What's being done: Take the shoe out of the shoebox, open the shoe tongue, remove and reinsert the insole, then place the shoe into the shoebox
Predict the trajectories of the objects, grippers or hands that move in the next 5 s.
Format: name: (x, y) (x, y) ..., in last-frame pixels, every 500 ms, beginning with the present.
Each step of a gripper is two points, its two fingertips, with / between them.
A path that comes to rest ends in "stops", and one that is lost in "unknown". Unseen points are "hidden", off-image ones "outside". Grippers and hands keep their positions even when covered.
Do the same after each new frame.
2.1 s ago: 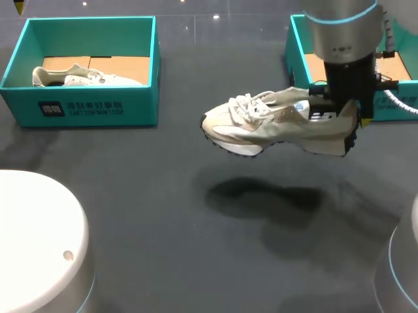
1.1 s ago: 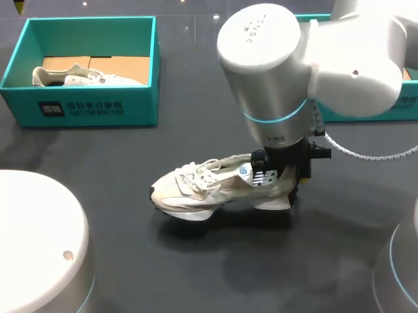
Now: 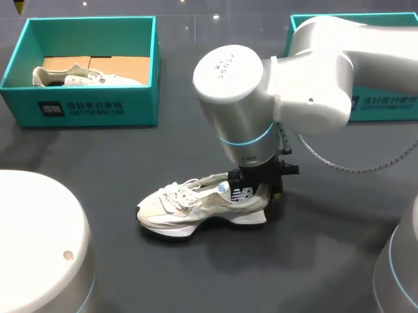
beige sneaker: (203, 205) (196, 214) stops
robot's right gripper: (267, 196)/(274, 195) (260, 204)/(267, 203) (257, 209)/(264, 208) (243, 209)/(272, 204) (237, 192)/(276, 186) (247, 172)/(290, 170) (270, 176)/(310, 163) (291, 173)/(325, 155) (303, 175)/(331, 159) (324, 177)/(334, 160) (331, 178)/(329, 159)

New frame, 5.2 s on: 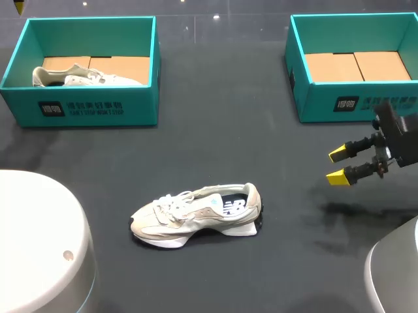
robot's right gripper: (328, 179)/(330, 160) (326, 187)/(332, 162) (320, 198)/(319, 167) (315, 199)/(309, 169) (316, 200)/(310, 169) (328, 213)/(323, 181) (317, 214)/(312, 183) (297, 217)/(293, 186) (276, 220)/(272, 189) (262, 220)/(259, 189) (254, 223)/(251, 192)

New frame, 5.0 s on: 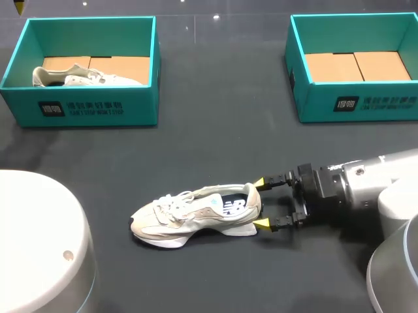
beige sneaker: (196, 215) (196, 215) (196, 215) (196, 215) (196, 215) (198, 213) (201, 209) (204, 207) stops
robot's left gripper: (17, 11)/outside (17, 11)/outside (17, 11)/outside (17, 11)/outside (17, 11)/outside (17, 11)/outside (17, 11)/outside (17, 11)/outside (17, 11)/outside (17, 11)/outside (40, 32)/outside
robot's right gripper: (254, 223)/(251, 192) (248, 225)/(244, 194) (241, 226)/(237, 196) (238, 227)/(234, 198) (235, 228)/(231, 200) (235, 227)/(232, 200) (240, 224)/(239, 196) stops

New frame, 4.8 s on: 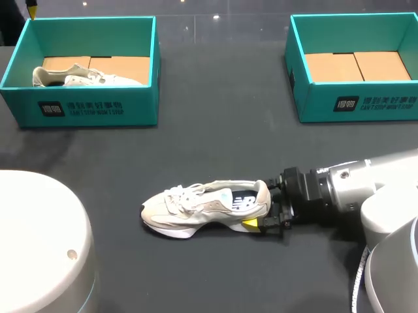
robot's left gripper: (30, 19)/outside (49, 42)/(13, 58) (55, 46)/(27, 67) (72, 73)/(65, 101) (76, 89)/(89, 114) (90, 118)/(122, 135) (99, 133)/(138, 144) (133, 156)/(174, 161) (151, 160)/(191, 165) (171, 172)/(212, 175) (188, 179)/(228, 182)

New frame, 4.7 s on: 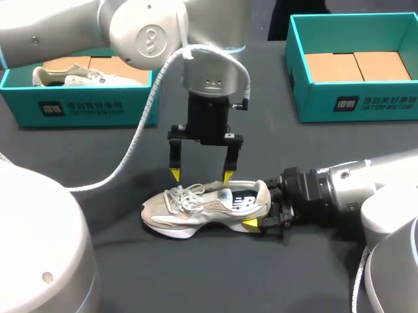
robot's left gripper: (182, 179)/(222, 180) (189, 179)/(229, 180) (200, 185)/(234, 185) (208, 193)/(239, 196) (214, 197)/(238, 201) (211, 198)/(233, 204) (204, 201)/(224, 207) (203, 197)/(219, 201) (208, 195)/(222, 199) (210, 195)/(219, 198) (202, 194)/(203, 195)

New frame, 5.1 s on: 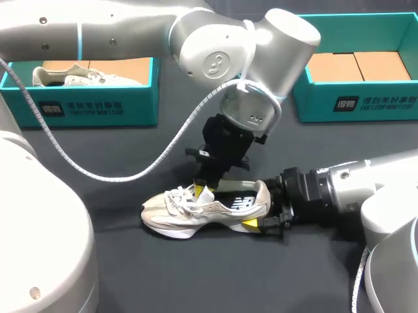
robot's left gripper: (199, 195)/(200, 195) (179, 196)/(181, 196) (170, 195)/(171, 195) (168, 196)/(169, 196) (163, 203)/(164, 202) (162, 207)/(163, 207) (151, 205)/(166, 202) (147, 193)/(165, 190) (150, 176)/(169, 174) (162, 159)/(180, 160) (186, 150)/(201, 158)

